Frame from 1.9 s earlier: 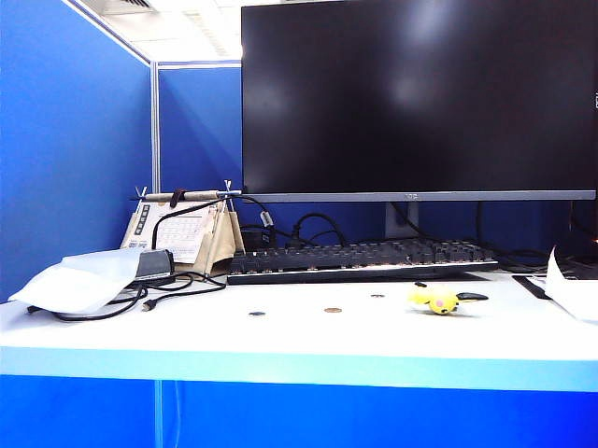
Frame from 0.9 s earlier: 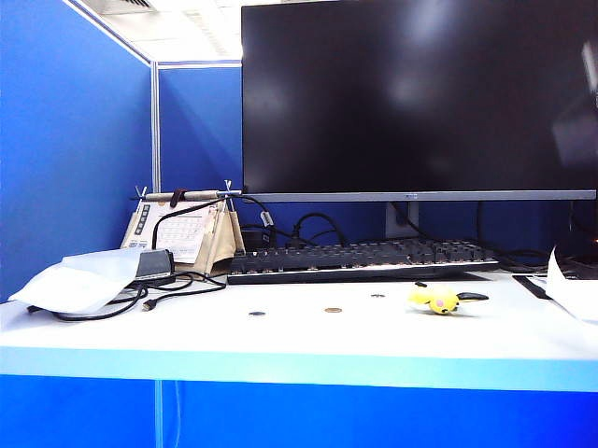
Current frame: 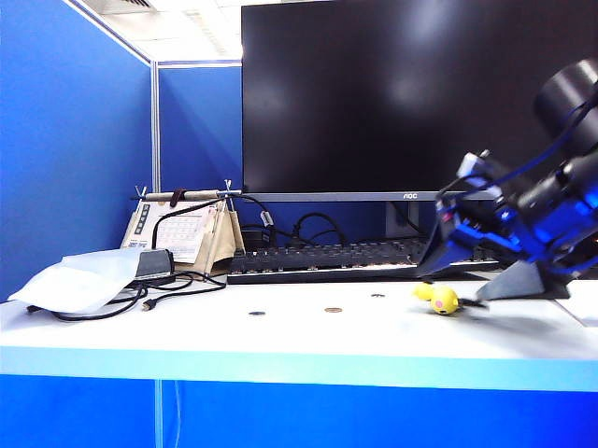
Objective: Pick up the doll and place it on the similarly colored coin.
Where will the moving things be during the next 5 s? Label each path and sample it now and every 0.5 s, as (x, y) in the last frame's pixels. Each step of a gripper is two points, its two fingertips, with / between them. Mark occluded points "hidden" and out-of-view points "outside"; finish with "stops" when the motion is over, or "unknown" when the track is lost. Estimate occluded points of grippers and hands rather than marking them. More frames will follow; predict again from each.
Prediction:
yellow Pikachu doll: (444, 299) (435, 299) (430, 298) (427, 298) (427, 298) (428, 298) (428, 299) (419, 298) (412, 297) stops
dark silver coin: hidden hidden hidden (446, 310) (446, 310) (448, 310) (455, 312) (464, 312) (469, 313) stops
robot's right gripper: (418, 271)/(475, 296) (390, 273)/(444, 295) (388, 268)/(442, 291) (376, 215)/(425, 229) (392, 284)/(443, 292) (398, 300)/(441, 306) (403, 304)/(432, 307) (393, 301)/(418, 307) (383, 259)/(408, 267) (391, 281)/(421, 287) (405, 304)/(436, 308)

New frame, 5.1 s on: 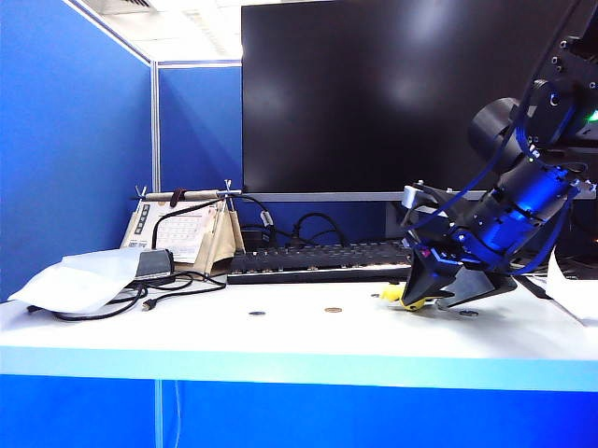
yellow Pikachu doll: (411, 296) (411, 296) (411, 295) (410, 294) (405, 278) (381, 260) (335, 259) (330, 276) (326, 283) stops
robot's right gripper: (405, 304)/(436, 308) (403, 301)/(439, 303) (410, 306)/(431, 307) (414, 307)/(427, 308) (415, 289)/(423, 290) (389, 276)/(397, 278) (345, 261)/(353, 262) (329, 287)/(337, 289) (328, 300)/(336, 301) (327, 304)/(335, 305) (333, 310)/(341, 311)

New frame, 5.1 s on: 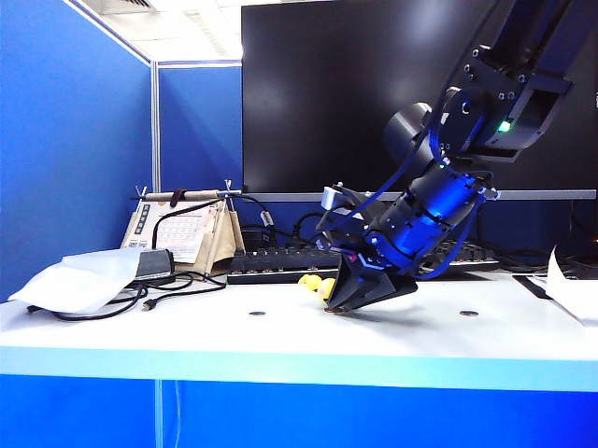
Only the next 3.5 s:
yellow Pikachu doll: (326, 287) (328, 287) (328, 295) (333, 295) stops
robot's right gripper: (334, 311)/(342, 311) (336, 312)/(344, 312) (334, 312)/(346, 314) (326, 308)/(358, 311) (333, 245)/(371, 249) (386, 225)/(403, 228) (508, 218)/(529, 223) outside

